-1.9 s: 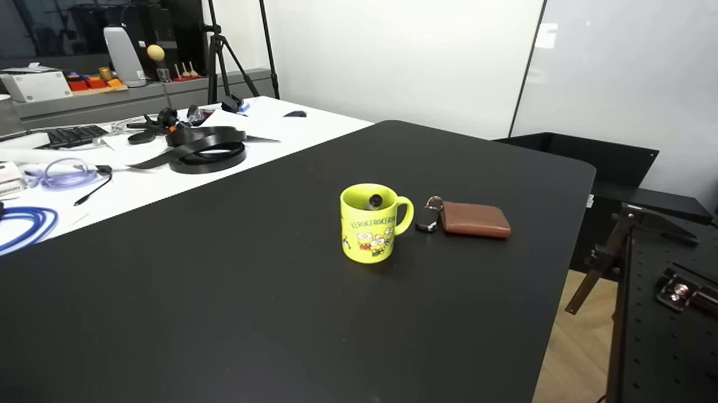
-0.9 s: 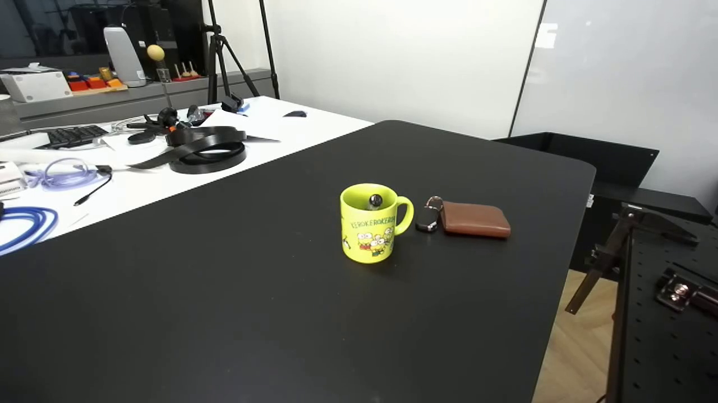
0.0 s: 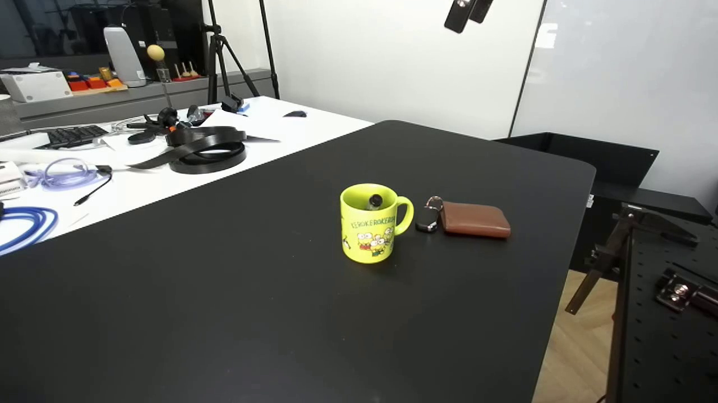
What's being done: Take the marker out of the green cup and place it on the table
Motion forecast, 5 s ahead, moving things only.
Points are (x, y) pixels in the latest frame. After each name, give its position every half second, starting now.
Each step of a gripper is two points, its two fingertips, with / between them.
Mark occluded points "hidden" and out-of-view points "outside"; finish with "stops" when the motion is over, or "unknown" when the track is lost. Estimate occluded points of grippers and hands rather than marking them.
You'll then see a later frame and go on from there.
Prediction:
gripper: (473, 19)/(453, 29) (433, 96)/(420, 119) (410, 134)/(400, 165) (412, 150)/(406, 185) (392, 166)/(387, 203) (380, 185)/(374, 220) (363, 194)/(360, 210) (361, 188)/(361, 189) (376, 162)/(369, 180) (396, 167)/(384, 202) (396, 180)/(389, 202)

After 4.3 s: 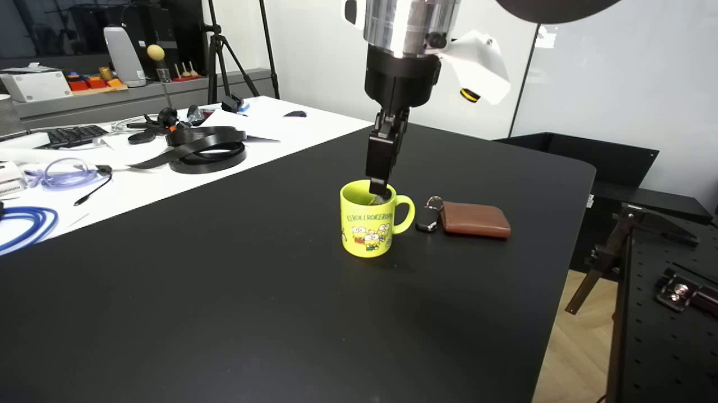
grey marker with black cap: (369, 217) (368, 217) (368, 216) (367, 216) (367, 216) (367, 216) (367, 216) (366, 216) (363, 216) (360, 213) (357, 175)
gripper: (387, 163)/(377, 191) (396, 174)/(387, 204) (398, 189)/(394, 200) (397, 198)/(397, 199) (392, 186)/(390, 194) (386, 173)/(376, 199) (376, 167)/(363, 203) (376, 181)/(365, 213) (373, 193)/(368, 205) (372, 184)/(368, 192) (366, 152)/(362, 159)

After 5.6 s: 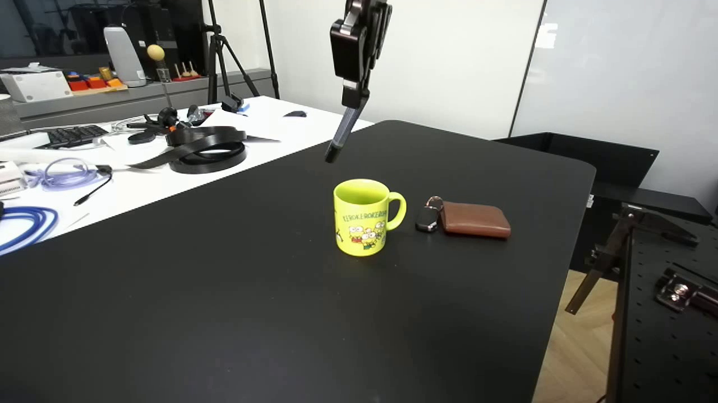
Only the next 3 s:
grey marker with black cap: (347, 125) (367, 128) (388, 131) (388, 165) (385, 203) (392, 210) (393, 212)
gripper: (355, 97)/(350, 105) (371, 90)/(366, 97) (406, 105)/(401, 111) (401, 150)/(396, 155) (400, 175)/(395, 180) (412, 170)/(399, 182) (419, 180)/(398, 197)

